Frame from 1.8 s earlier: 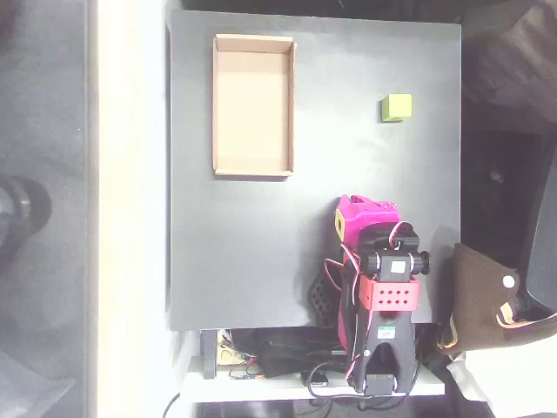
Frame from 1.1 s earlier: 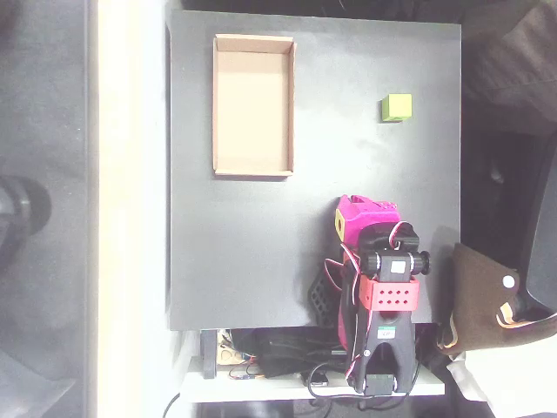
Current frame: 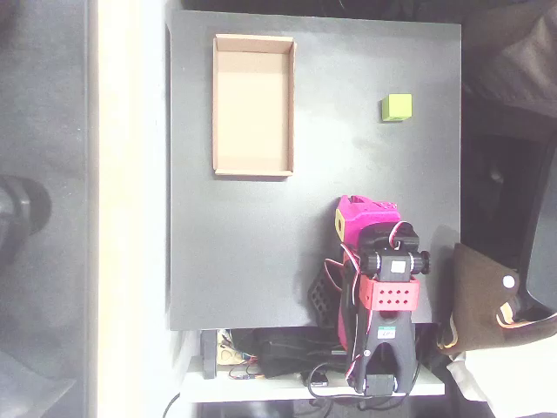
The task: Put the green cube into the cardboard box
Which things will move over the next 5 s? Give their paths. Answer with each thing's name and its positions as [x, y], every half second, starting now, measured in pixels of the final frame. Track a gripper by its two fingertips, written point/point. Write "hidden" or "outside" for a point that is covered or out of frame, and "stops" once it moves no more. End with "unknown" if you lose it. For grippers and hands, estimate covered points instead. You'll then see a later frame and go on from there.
gripper: [347, 200]/[347, 200] [358, 186]/[358, 186] [383, 128]/[383, 128] [410, 64]/[410, 64] [426, 50]/[445, 54] [411, 66]/[446, 75] [405, 79]/[448, 90] [391, 97]/[431, 107] [370, 105]/[410, 111] [369, 111]/[408, 117] [367, 114]/[406, 121]

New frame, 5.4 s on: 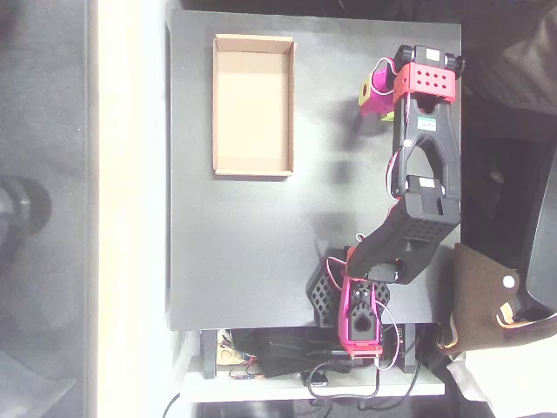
green cube: [397, 108] hidden hidden hidden [387, 24] [297, 29] [256, 57] hidden hidden hidden hidden
gripper: [367, 115]/[405, 121] [371, 114]/[387, 118] [379, 104]/[395, 107] [402, 67]/[421, 71] [365, 27]/[388, 26] [279, 42]/[301, 33] [238, 71]/[257, 60] [244, 100]/[260, 91] [247, 111]/[263, 103] [248, 112]/[267, 101] [247, 111]/[282, 90]

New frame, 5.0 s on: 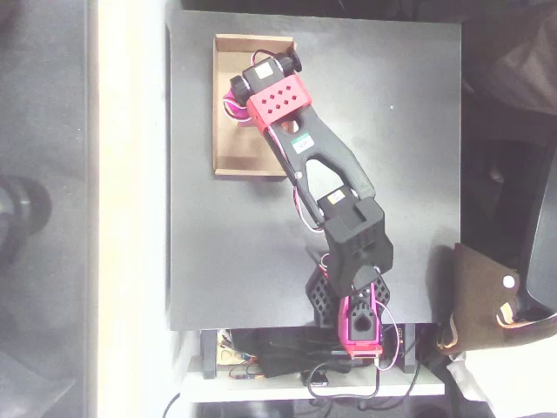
gripper: [247, 111]/[282, 90] [243, 90]/[282, 68] [255, 51]/[307, 26] [337, 20]/[398, 9] [379, 44]/[436, 42] [369, 119]/[391, 118] [368, 158]/[369, 158] [361, 166]/[362, 166] [350, 172]/[350, 172] [347, 188]/[347, 188] [345, 200]/[346, 200]

